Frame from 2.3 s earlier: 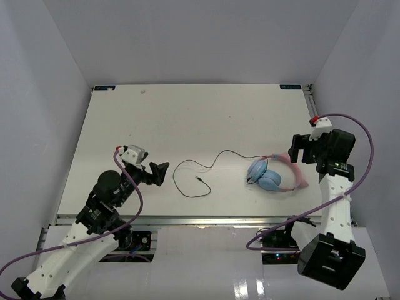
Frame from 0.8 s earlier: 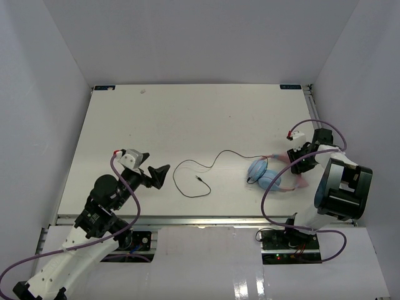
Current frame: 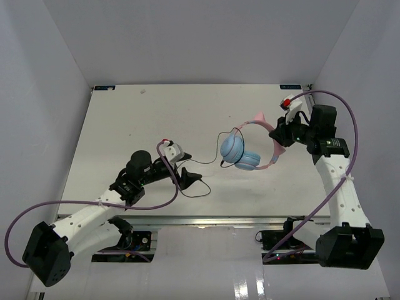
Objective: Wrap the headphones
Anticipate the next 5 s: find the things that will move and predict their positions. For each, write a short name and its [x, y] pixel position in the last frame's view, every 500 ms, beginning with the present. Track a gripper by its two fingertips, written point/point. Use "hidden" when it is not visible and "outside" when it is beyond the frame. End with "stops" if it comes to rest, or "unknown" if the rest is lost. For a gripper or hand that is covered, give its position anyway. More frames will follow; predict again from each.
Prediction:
pink and blue cat-ear headphones: [251, 146] [250, 142] [247, 131] [242, 113] [237, 114] [235, 127] [236, 139] [227, 154] [227, 150] [230, 127] [232, 115]
thin black headphone cable: [210, 163] [211, 162] [213, 155] [214, 147] [211, 152] [208, 165] [209, 171] [207, 161] [214, 148] [223, 128] [226, 116]
robot's left gripper: [192, 157]/[202, 175] [213, 146]/[222, 165] [210, 148]/[218, 160] [219, 151]/[219, 151] [236, 149]/[236, 149] [227, 150]/[227, 150] [219, 143]/[219, 144] [202, 122]/[204, 125] [198, 130]/[200, 133] [210, 137]/[212, 138] [217, 150]/[225, 158]
robot's right gripper: [270, 133]/[272, 132] [268, 127]/[270, 126] [266, 119]/[268, 118] [262, 108]/[264, 108] [265, 111]/[267, 111] [262, 118]/[265, 118] [254, 129]/[256, 127] [244, 142]/[245, 140] [241, 140]/[242, 139] [249, 119]/[251, 119] [255, 113]/[257, 113]

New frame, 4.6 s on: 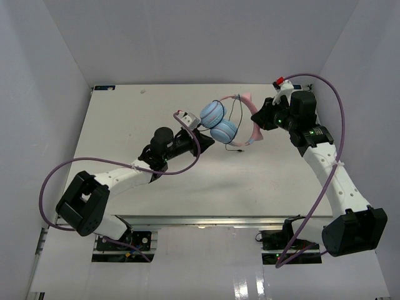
pink and blue cat-ear headphones: [231, 120] [232, 112] [231, 114] [230, 114] [231, 114] [239, 114] [238, 124] [233, 145] [228, 153] [225, 157] [224, 166]
thin black headphone cable: [225, 122] [227, 114] [225, 115] [226, 115] [226, 119] [233, 126] [233, 133] [224, 150] [218, 156] [214, 159] [215, 167]
robot's left gripper: [213, 140]/[215, 141] [219, 155]/[228, 165] [215, 143]/[227, 150] [229, 123]/[236, 126] [233, 138]/[233, 138] [228, 153]/[228, 153] [237, 156]/[237, 156] [228, 156]/[228, 156] [222, 155]/[222, 155] [218, 151]/[218, 152] [215, 145]/[216, 148]
robot's right gripper: [252, 117]/[254, 116] [255, 110]/[257, 110] [254, 111]/[256, 111] [253, 112]/[255, 112] [253, 112]/[255, 112] [265, 114]/[267, 114] [265, 121]/[267, 120] [252, 136]/[254, 135] [244, 143]/[246, 141] [240, 147]/[242, 146] [240, 156]/[241, 155]

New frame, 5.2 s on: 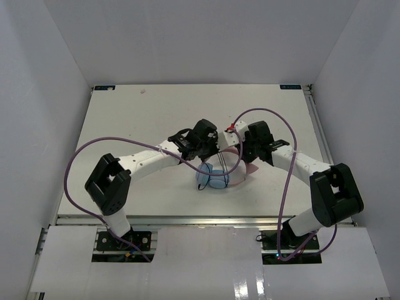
pink and blue cat-ear headphones: [224, 170] [224, 174] [226, 173] [226, 173] [226, 173] [226, 173] [226, 173] [226, 173] [225, 171] [223, 159] [221, 159]
thin black headphone cable: [215, 170] [215, 175] [216, 174] [212, 177] [210, 179] [210, 179] [211, 179] [212, 176] [215, 171] [213, 161] [214, 160]
robot's left gripper: [210, 149]/[211, 151] [202, 147]/[207, 159] [181, 153]/[191, 168] [179, 152]/[192, 167] [177, 152]/[191, 165] [185, 181]/[194, 193] [189, 187]/[191, 189] [199, 188]/[199, 188] [213, 163]/[213, 163] [211, 149]/[211, 149] [214, 146]/[214, 150]
robot's right gripper: [240, 157]/[241, 155] [240, 160]/[241, 159] [236, 164]/[245, 157] [233, 166]/[246, 154] [233, 166]/[243, 152] [234, 170]/[240, 155] [236, 170]/[242, 155] [240, 166]/[247, 152] [242, 167]/[248, 153] stops

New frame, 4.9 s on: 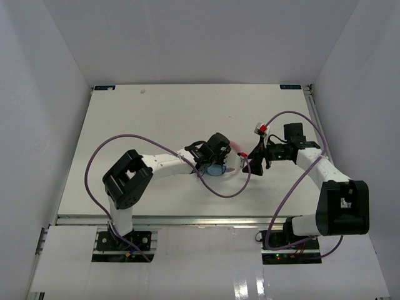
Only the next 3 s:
robot's left gripper: [214, 147]/[214, 149] [217, 137]/[216, 149] [215, 131]/[214, 145] [210, 127]/[210, 143] [196, 128]/[198, 143] [202, 123]/[207, 138] [204, 123]/[213, 137]

